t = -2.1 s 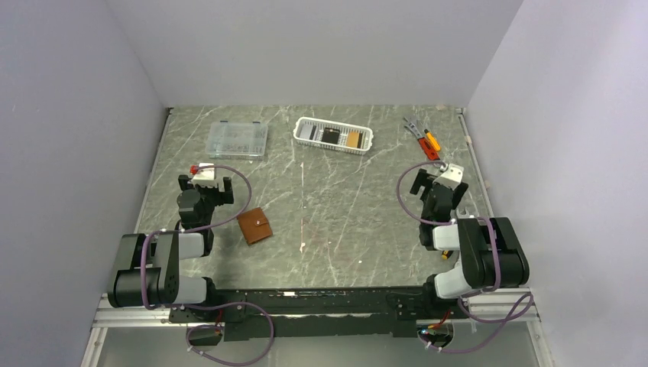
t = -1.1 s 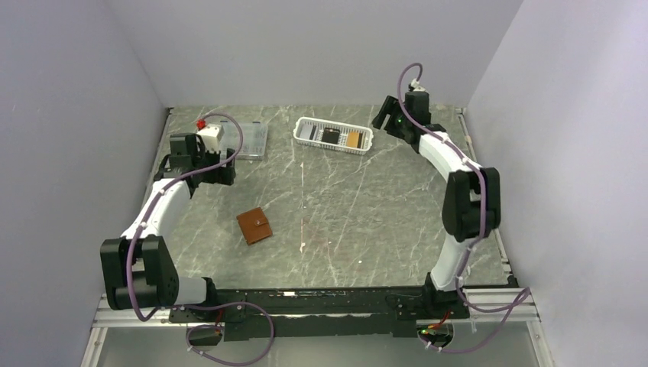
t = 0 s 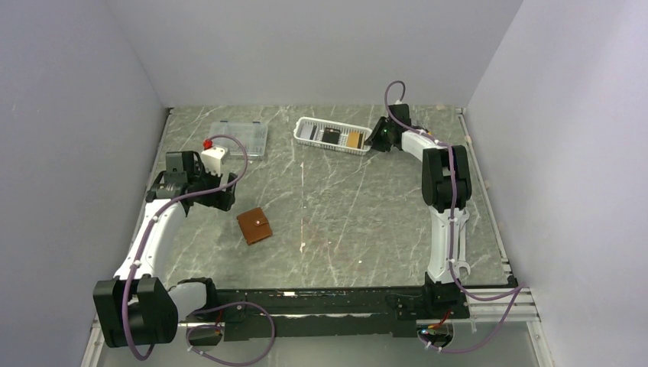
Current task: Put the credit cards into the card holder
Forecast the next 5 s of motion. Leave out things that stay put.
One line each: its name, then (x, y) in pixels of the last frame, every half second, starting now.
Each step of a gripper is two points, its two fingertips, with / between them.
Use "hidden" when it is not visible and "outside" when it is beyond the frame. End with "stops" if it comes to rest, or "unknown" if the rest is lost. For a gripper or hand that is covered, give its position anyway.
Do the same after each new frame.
white plastic basket: (333, 135) (339, 149) (333, 184) (330, 200) stops
brown leather card holder: (254, 225) (254, 225) (254, 225) (255, 225) (264, 231) (282, 244) (304, 261) (307, 263) (308, 262) (305, 258) (306, 252)
black credit card: (330, 135) (337, 148) (331, 185) (328, 201) stops
gold credit card: (354, 139) (361, 155) (357, 190) (354, 205) (354, 205) (354, 205) (354, 205) (354, 205) (354, 205) (354, 205) hidden
silver credit card with black stripe: (308, 132) (315, 143) (306, 179) (302, 197) stops
robot's left gripper: (207, 190)/(234, 200) (205, 191)/(231, 203) (211, 194)/(234, 209) (219, 200)/(238, 220) (229, 196)/(243, 217) (265, 208)/(270, 233) (285, 226)/(286, 253) (286, 236)/(285, 266) (293, 241)/(291, 263) (288, 231)/(289, 260) (294, 212)/(297, 239)
robot's right gripper: (366, 144)/(370, 147) (371, 159)/(374, 161) (371, 195)/(373, 196) (367, 209)/(374, 212) (369, 194)/(383, 199) (356, 213)/(370, 216) (334, 245)/(349, 245) (307, 255)/(319, 253) (309, 251)/(312, 251) (309, 246)/(310, 246) (311, 239)/(311, 239)

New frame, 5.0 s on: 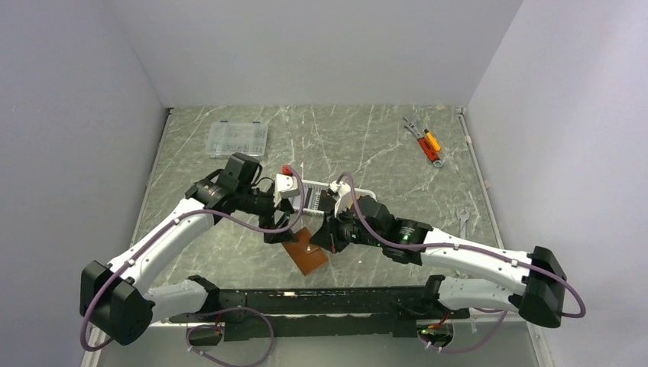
brown leather card holder: (306, 251) (304, 243) (301, 236) (297, 227) (294, 220) (290, 213) (287, 210) (283, 206) (282, 206) (284, 208) (295, 221)
robot's left gripper: (294, 212)/(297, 239) (297, 229)/(293, 253) (297, 228)/(291, 245) (292, 231)/(292, 232) (290, 221)/(290, 222) (288, 217)/(288, 218) (286, 216)/(287, 217) (285, 215)/(285, 216) (283, 213)/(284, 214) (283, 212)/(284, 213) (285, 217)/(286, 218)
robot's right gripper: (311, 239)/(312, 239) (309, 229)/(309, 229) (305, 226)/(305, 226) (300, 218)/(301, 218) (301, 212)/(318, 202) (294, 218)/(313, 208) (286, 216)/(300, 210) (284, 208)/(293, 205) (289, 203)/(290, 203) (293, 201)/(293, 201) (310, 201)/(321, 198)

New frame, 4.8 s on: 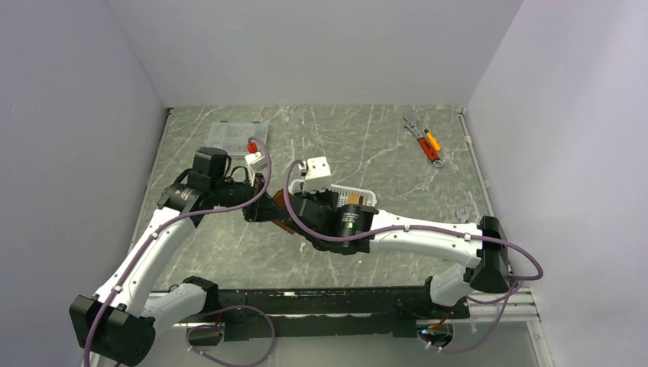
brown leather card holder: (288, 211) (306, 238) (317, 253) (321, 260) stops
robot's left gripper: (285, 215)/(285, 216) (301, 240)/(301, 241) (317, 257)/(318, 260) (313, 236)/(315, 258) (270, 180)/(281, 199) (264, 188)/(276, 204) (259, 188)/(273, 205) (259, 193)/(272, 210) stops
robot's right gripper: (312, 195)/(312, 195) (335, 202)/(353, 197) (371, 198)/(388, 200) (364, 194)/(381, 196) (316, 185)/(335, 186) (296, 197)/(317, 197) (295, 196)/(316, 197) (296, 195)/(314, 197) (306, 194)/(311, 195) (307, 192)/(307, 192) (299, 191)/(313, 194)

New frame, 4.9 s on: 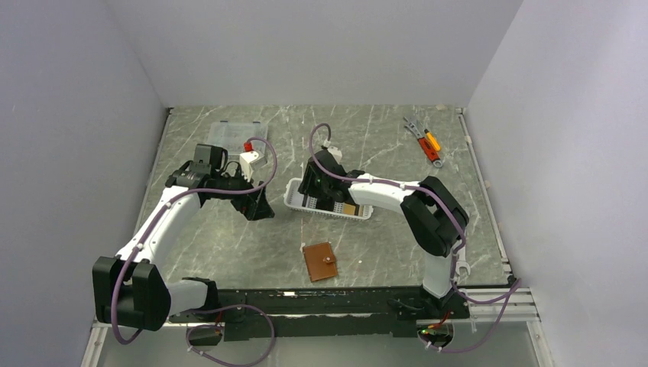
gold credit card: (351, 205) (351, 205) (350, 205) (349, 205) hidden hidden hidden (346, 220) (346, 217) stops
robot's left gripper: (261, 198)/(274, 214) (261, 199)/(275, 214) (262, 199)/(275, 214) (262, 199)/(275, 214) (261, 200)/(275, 214) (268, 184)/(281, 190) (278, 189)/(284, 190) (286, 193)/(286, 193) (285, 196)/(285, 196) (283, 198)/(283, 198) (281, 201)/(281, 201)
robot's right gripper: (300, 189)/(310, 192) (296, 189)/(313, 194) (304, 193)/(312, 195) (308, 196)/(308, 196) (299, 201)/(299, 201) (299, 200)/(307, 202) (300, 198)/(311, 200) (298, 199)/(308, 201) (297, 200)/(307, 203) (292, 201)/(304, 203) (295, 204)/(301, 205)

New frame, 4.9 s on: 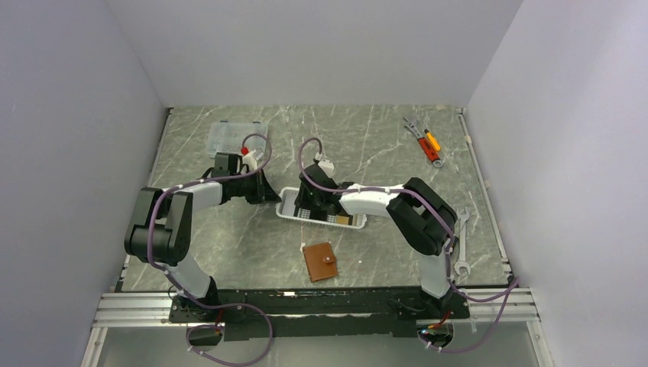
silver credit card with black stripe: (292, 205) (290, 205) (289, 206) (288, 206) (290, 207) (287, 206) (285, 203) (285, 200) (287, 193) (285, 185) (281, 185)
robot's left gripper: (281, 200)/(281, 200) (280, 202)/(280, 202) (279, 202)/(279, 202) (278, 202)/(278, 202) (278, 204)/(278, 204) (275, 203)/(276, 202) (272, 198)/(277, 197) (267, 187)/(273, 186) (264, 167)/(274, 175) (277, 188)/(281, 193) (283, 192)/(283, 192)
robot's right gripper: (295, 203)/(301, 204) (292, 202)/(301, 204) (282, 197)/(289, 199) (280, 198)/(287, 199) (292, 207)/(298, 209) (290, 208)/(295, 209) (289, 201)/(289, 201) (289, 201)/(289, 201) (296, 185)/(296, 185) (290, 182)/(290, 182) (284, 184)/(285, 184)

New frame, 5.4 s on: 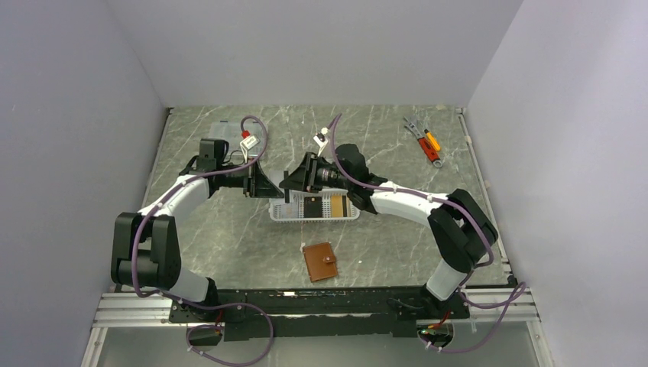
silver credit card with black stripe: (281, 187) (280, 188) (284, 183) (305, 196) (322, 207) (322, 207) (322, 207) hidden hidden hidden hidden
silver credit card: hidden (280, 188) (281, 188) (272, 212) (264, 232) stops
robot's left gripper: (283, 195)/(283, 195) (282, 195)/(282, 197) (282, 197)/(282, 199) (281, 196)/(281, 197) (275, 195)/(276, 197) (263, 201)/(265, 206) (240, 186)/(243, 189) (239, 190)/(241, 192) stops
robot's right gripper: (280, 184)/(285, 185) (280, 184)/(280, 184) (282, 176)/(284, 177) (289, 174)/(290, 174) (293, 190)/(302, 191) (279, 206)/(297, 201) (278, 214)/(294, 201) (279, 217)/(293, 203) stops

